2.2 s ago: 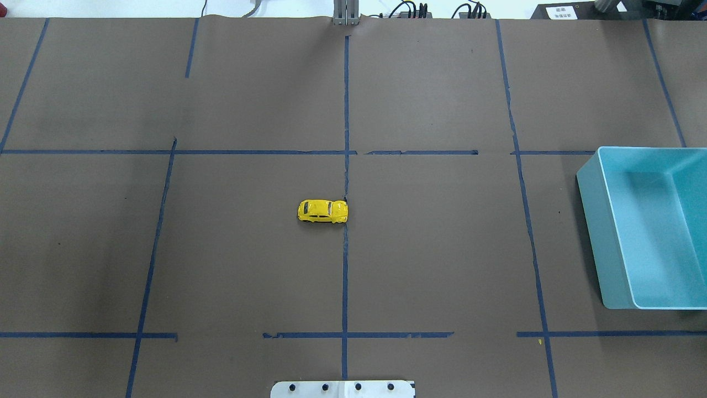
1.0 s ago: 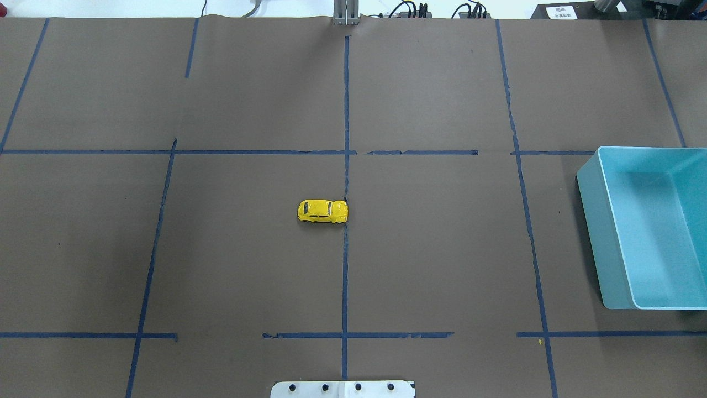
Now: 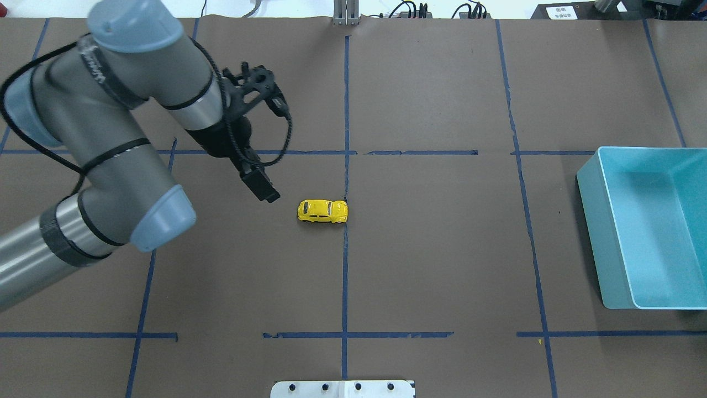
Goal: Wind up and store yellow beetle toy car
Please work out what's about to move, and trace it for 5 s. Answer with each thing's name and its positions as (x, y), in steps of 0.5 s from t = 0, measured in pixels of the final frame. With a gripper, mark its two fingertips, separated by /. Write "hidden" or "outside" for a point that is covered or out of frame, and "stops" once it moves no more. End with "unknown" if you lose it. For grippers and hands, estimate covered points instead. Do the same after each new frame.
yellow beetle toy car: (323, 211) (323, 211) (323, 211) (323, 211) (324, 211) (326, 210) (335, 207) stops
robot's left gripper: (251, 163)/(269, 196) (309, 180)/(317, 225) (312, 189)/(308, 231) (320, 185)/(318, 223) (321, 194)/(321, 223) (323, 201)/(322, 218) (334, 196)/(334, 213) (334, 195)/(334, 212) (331, 197)/(331, 213) stops

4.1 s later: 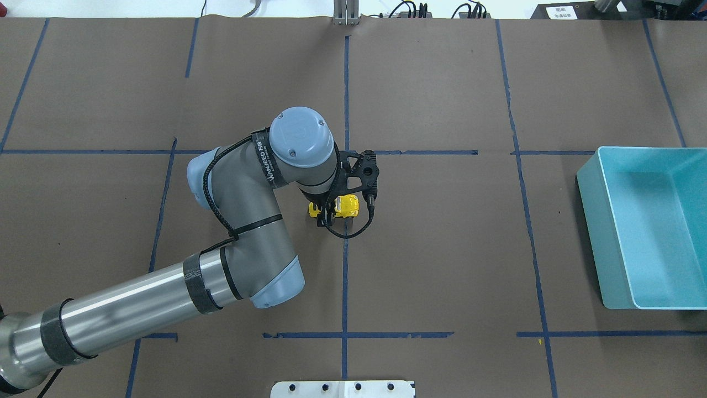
yellow beetle toy car: (334, 207) (333, 207) (332, 207) (331, 208) (328, 209) (324, 210) (321, 210) (317, 211) (313, 211) (308, 211) (304, 211)
robot's left gripper: (331, 197)/(331, 213) (330, 199)/(330, 215) (330, 199)/(329, 215) (328, 199)/(328, 215) (326, 200)/(326, 216) (323, 200)/(323, 217) (320, 201)/(320, 217) (316, 202)/(316, 218) (311, 203)/(311, 219) (307, 203)/(306, 219) (302, 203)/(302, 219)

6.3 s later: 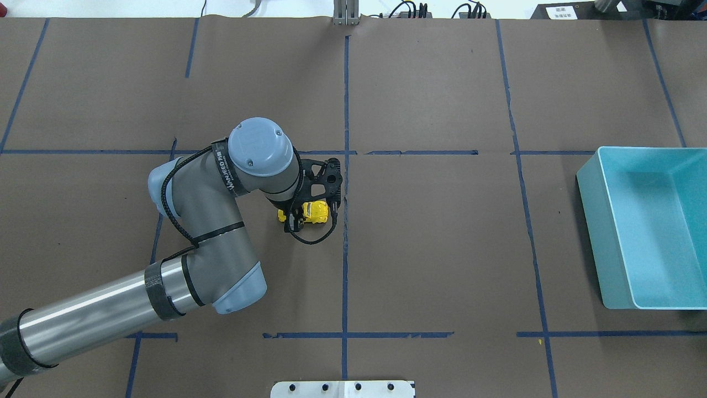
yellow beetle toy car: (303, 212) (298, 213) (295, 213) (294, 213) (293, 213) (291, 214) (288, 214) (286, 214) (286, 214) (285, 215) (296, 217)
robot's left gripper: (301, 203)/(300, 219) (295, 204)/(294, 220) (292, 204)/(292, 220) (292, 204)/(291, 220) (292, 204)/(291, 220) (288, 205)/(288, 221) (285, 206)/(284, 223) (285, 206)/(284, 222) (285, 206)/(284, 222) (284, 206)/(284, 223) (279, 208)/(279, 225)

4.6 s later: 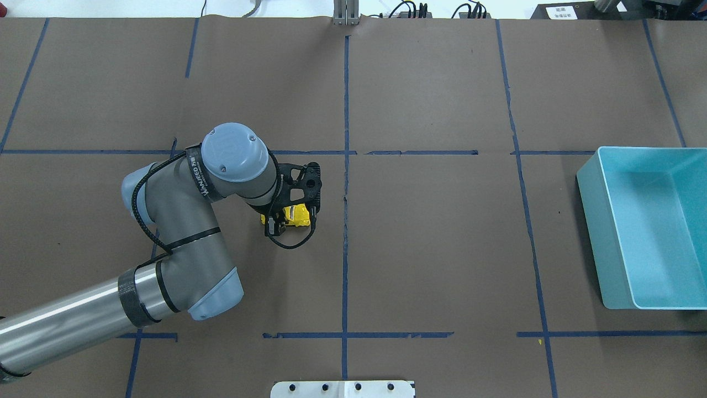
yellow beetle toy car: (285, 216) (300, 218) (316, 220) (362, 224) (491, 231) (551, 233) (560, 233) stops
robot's left gripper: (284, 206)/(283, 223) (277, 209)/(276, 225) (276, 210)/(274, 227) (276, 197)/(272, 237) (276, 197)/(272, 237) (275, 193)/(271, 233) (230, 144)/(230, 185) (143, 104)/(153, 141) (34, 97)/(52, 124) outside outside
robot's right gripper: outside outside outside outside outside outside outside (705, 146)/outside (664, 195)/(671, 151) (607, 217)/(603, 172) (579, 236)/(571, 194)

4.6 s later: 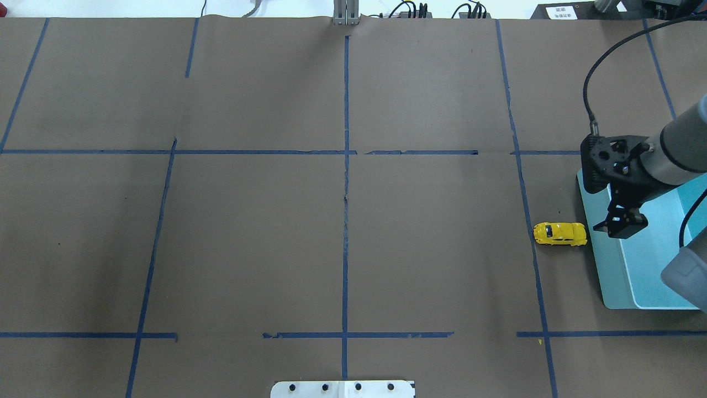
yellow beetle toy car: (560, 233) (560, 233) (560, 233) (560, 233) (560, 233) (560, 233) (557, 233) (593, 230) (644, 226) (694, 221) (688, 220)
robot's right gripper: (597, 224)/(592, 180) (576, 237)/(568, 195) (574, 239)/(565, 198) (572, 243)/(563, 204) (567, 247)/(557, 208) (562, 247)/(552, 211) (559, 241)/(553, 222) (568, 243)/(562, 221) (654, 235)/(645, 211) (696, 227)/(687, 207) (679, 216)/(671, 197)

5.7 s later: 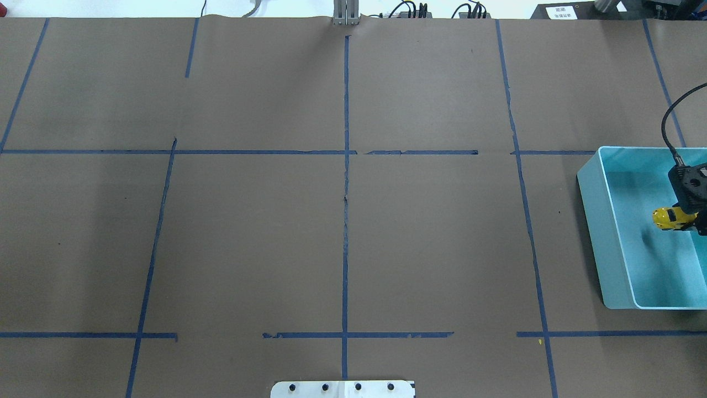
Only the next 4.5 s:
yellow beetle toy car: (679, 219) (669, 229) stops
robot's right gripper: (679, 224)/(671, 205) (686, 234)/(670, 197) (682, 230)/(666, 191) outside outside outside outside outside outside outside

